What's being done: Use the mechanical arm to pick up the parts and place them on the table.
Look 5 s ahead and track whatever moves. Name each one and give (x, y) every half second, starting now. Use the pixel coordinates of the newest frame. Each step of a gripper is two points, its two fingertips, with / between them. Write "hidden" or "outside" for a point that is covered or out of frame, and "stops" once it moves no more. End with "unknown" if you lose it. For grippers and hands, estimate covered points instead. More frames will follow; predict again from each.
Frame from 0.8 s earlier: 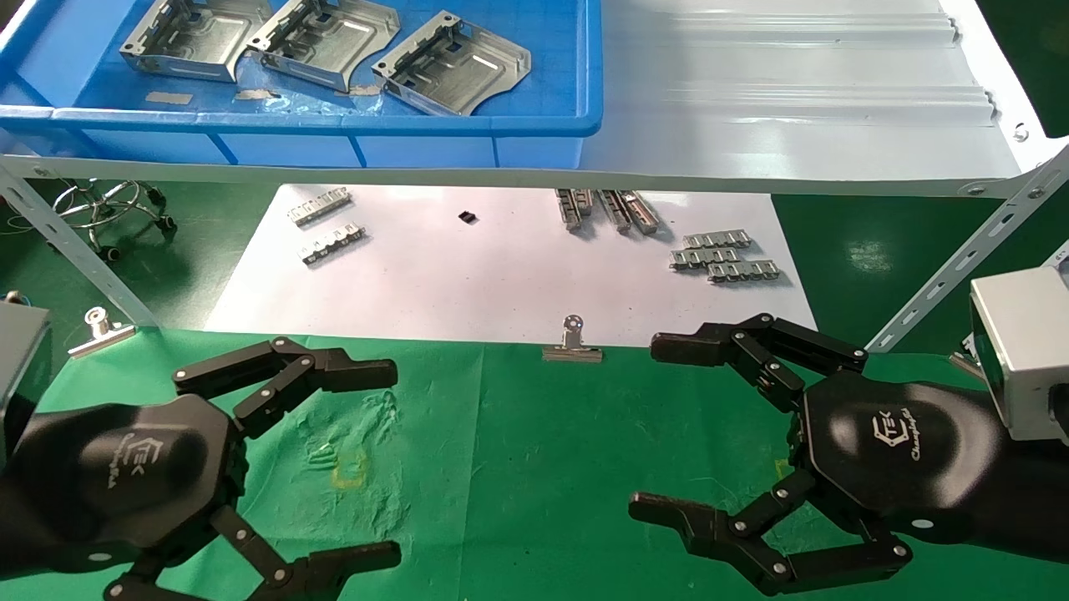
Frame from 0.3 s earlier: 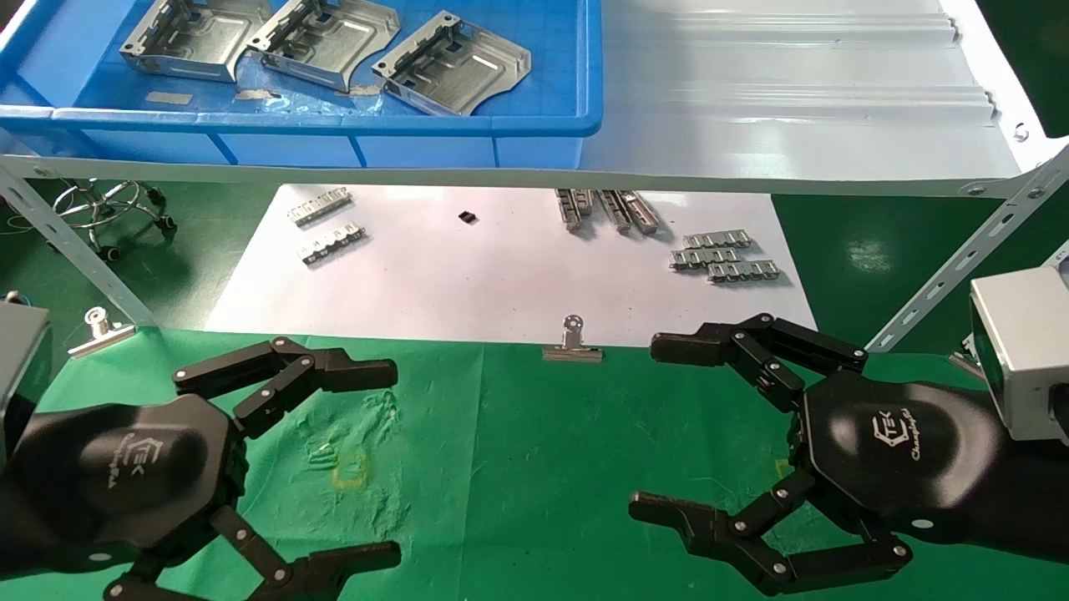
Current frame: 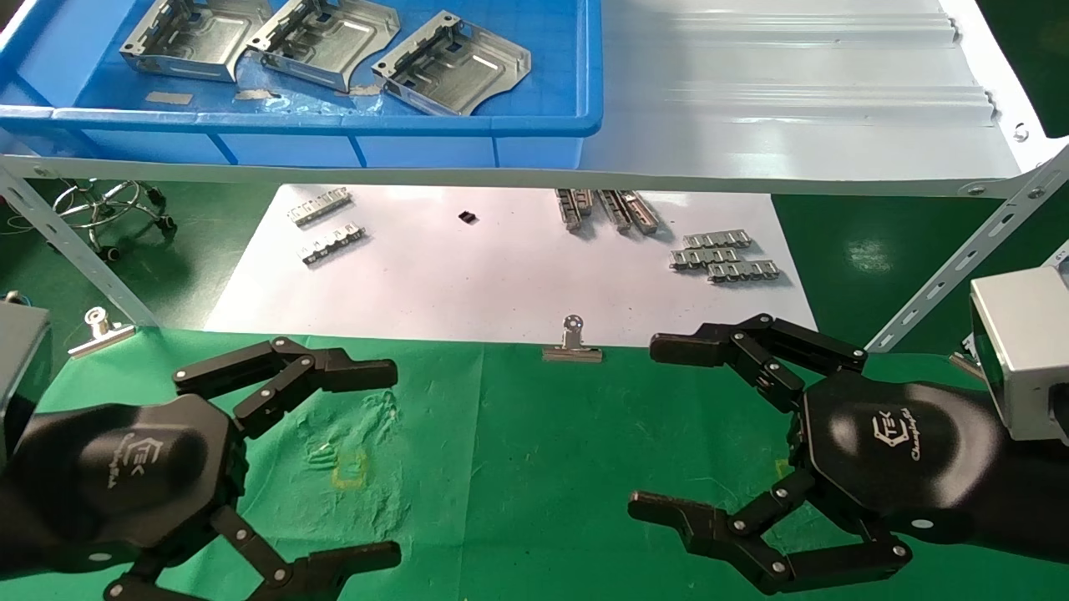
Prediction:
stamped metal bracket: (454, 65) (454, 65) (454, 65) (454, 65) (454, 65) (454, 64) (452, 61) (447, 25) (411, 42) (362, 256) (337, 453)
robot's left gripper: (364, 552)/(368, 405) (415, 387)/(395, 276) (446, 155)/(402, 81) (446, 71)/(395, 18) (442, 81)/(392, 33) (442, 72)/(401, 34) (433, 59)/(413, 40) (414, 2)/outside outside (337, 186)/(335, 171) (343, 441)/(345, 428)
robot's right gripper: (587, 509)/(603, 358) (579, 493)/(594, 366) (568, 458)/(577, 390) (566, 432)/(568, 413) stops

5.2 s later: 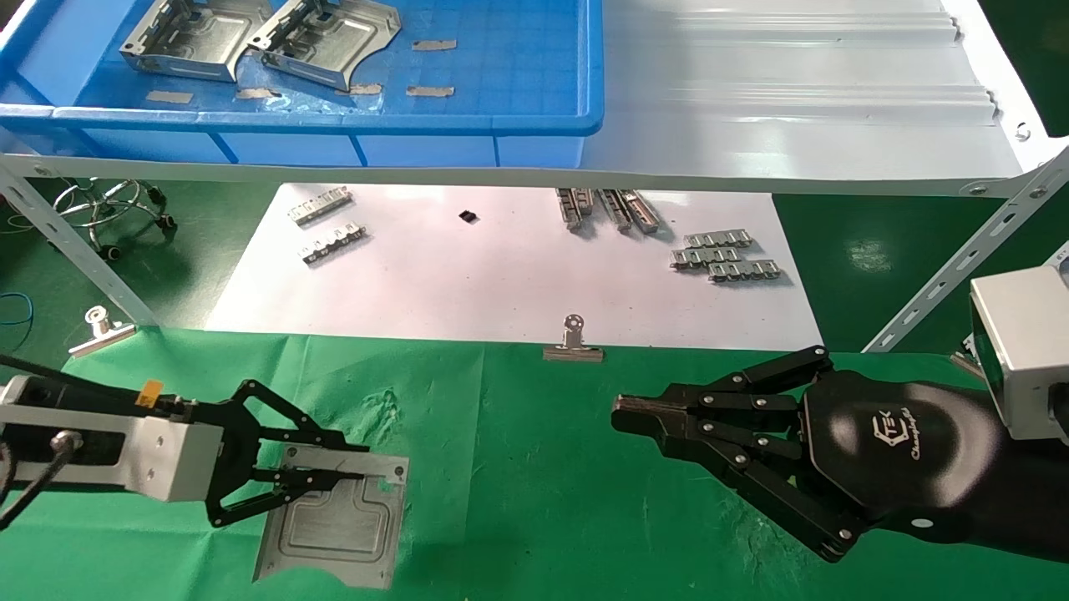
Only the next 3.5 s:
stamped metal bracket: (334, 516) (342, 476) stops
robot's left gripper: (341, 460)/(344, 448) (343, 446)/(345, 435) (340, 446)/(343, 433) (342, 445)/(343, 413) (361, 456)/(358, 388) (373, 465)/(367, 373) (374, 485)/(369, 375) (362, 546)/(366, 405)
robot's right gripper: (566, 426)/(567, 418) (566, 426)/(567, 418) (566, 426)/(567, 418) (566, 426)/(567, 418) (566, 430)/(568, 415) (566, 451)/(574, 396) (577, 488)/(591, 369) (587, 507)/(603, 358)

